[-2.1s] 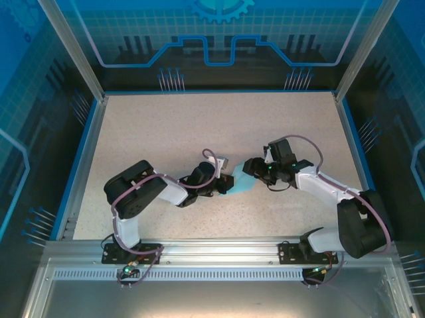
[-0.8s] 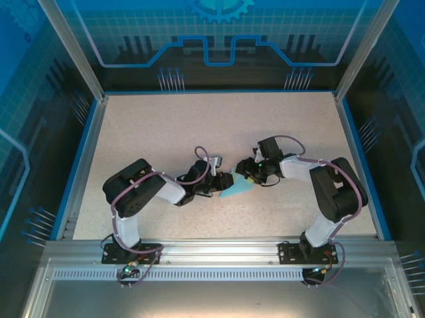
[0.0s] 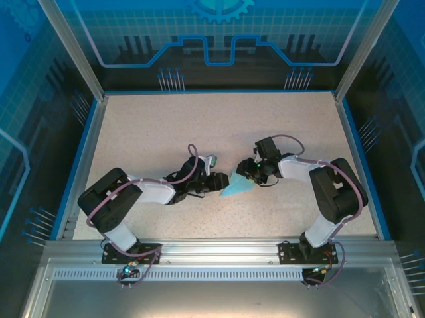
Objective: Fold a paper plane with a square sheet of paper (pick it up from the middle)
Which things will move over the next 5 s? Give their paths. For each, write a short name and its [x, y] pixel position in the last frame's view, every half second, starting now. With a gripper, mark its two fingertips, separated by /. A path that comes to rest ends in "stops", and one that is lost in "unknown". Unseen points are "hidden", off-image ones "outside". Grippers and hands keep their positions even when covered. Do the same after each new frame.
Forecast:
robot's left gripper: [224, 182]/[229, 181] [234, 180]/[237, 179] [231, 184]/[234, 184] [231, 185]/[233, 184] [230, 183]/[233, 182] [233, 179]/[236, 178] [235, 182]/[236, 182] [234, 184]/[235, 184] [234, 184]/[235, 184] stops
robot's right gripper: [239, 173]/[247, 177] [239, 173]/[248, 178] [240, 173]/[248, 178] [241, 174]/[248, 178] [242, 175]/[248, 178] [242, 175]/[248, 178] [241, 175]/[248, 178] [244, 179]/[252, 183] [243, 180]/[254, 186] stops

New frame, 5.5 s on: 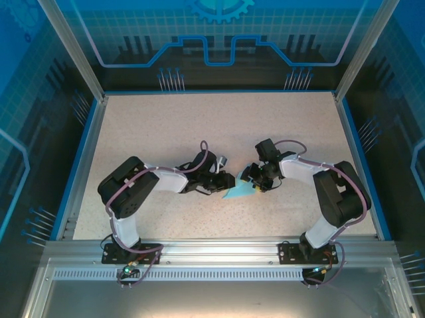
robot's left gripper: [232, 186]/[236, 185] [230, 184]/[235, 184] [229, 190]/[232, 191] [231, 191]/[232, 191] [235, 191]/[235, 191] [237, 191]/[238, 191] [236, 190]/[240, 190] [240, 183]/[245, 183] [238, 183]/[244, 182] [238, 183]/[244, 182] [241, 185]/[244, 185]

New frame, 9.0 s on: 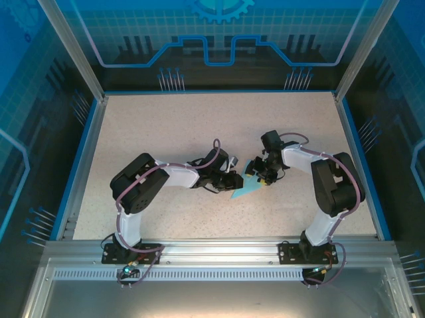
robot's right gripper: [249, 176]/[259, 182] [249, 176]/[259, 182] [249, 176]/[259, 181] [247, 169]/[253, 171] [244, 179]/[245, 180] [244, 183]/[245, 183] [248, 177]/[248, 177] [254, 167]/[255, 168] [252, 163]/[253, 164] [251, 172]/[253, 173] [244, 179]/[245, 179]

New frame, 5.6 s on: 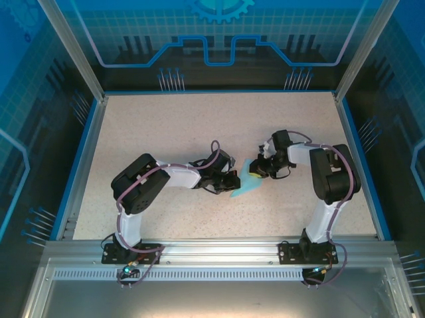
light blue folded paper: [248, 177] [246, 177] [242, 179] [242, 180] stops
robot's left gripper: [238, 187]/[239, 187] [236, 187]/[237, 187] [231, 191]/[231, 191] [230, 191]/[231, 191] [230, 191]/[231, 191] [230, 191]/[231, 191] [230, 191]/[231, 191] [232, 190]/[235, 190] [230, 194]/[233, 194] [228, 195]/[231, 194] [227, 195]/[229, 195]
robot's right gripper: [249, 173]/[250, 174] [250, 168]/[252, 169] [239, 172]/[240, 173] [245, 174]/[247, 175] [254, 165]/[255, 167] [244, 173]/[246, 174] [237, 182]/[239, 183] stops

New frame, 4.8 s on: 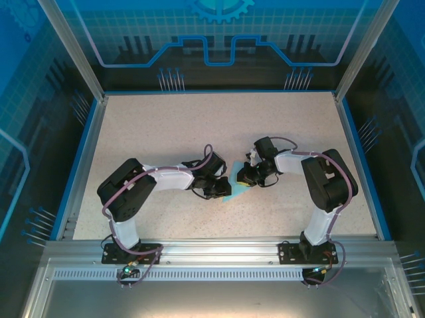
robot's left gripper: [227, 195]/[229, 195] [226, 196]/[228, 196] [223, 198]/[225, 197] [227, 194]/[230, 194] [224, 199]/[226, 199] [223, 199]/[225, 199] [222, 199]/[224, 199] [217, 202]/[219, 202] [228, 191]/[229, 191] [222, 198]/[222, 198] [222, 198]/[223, 198]

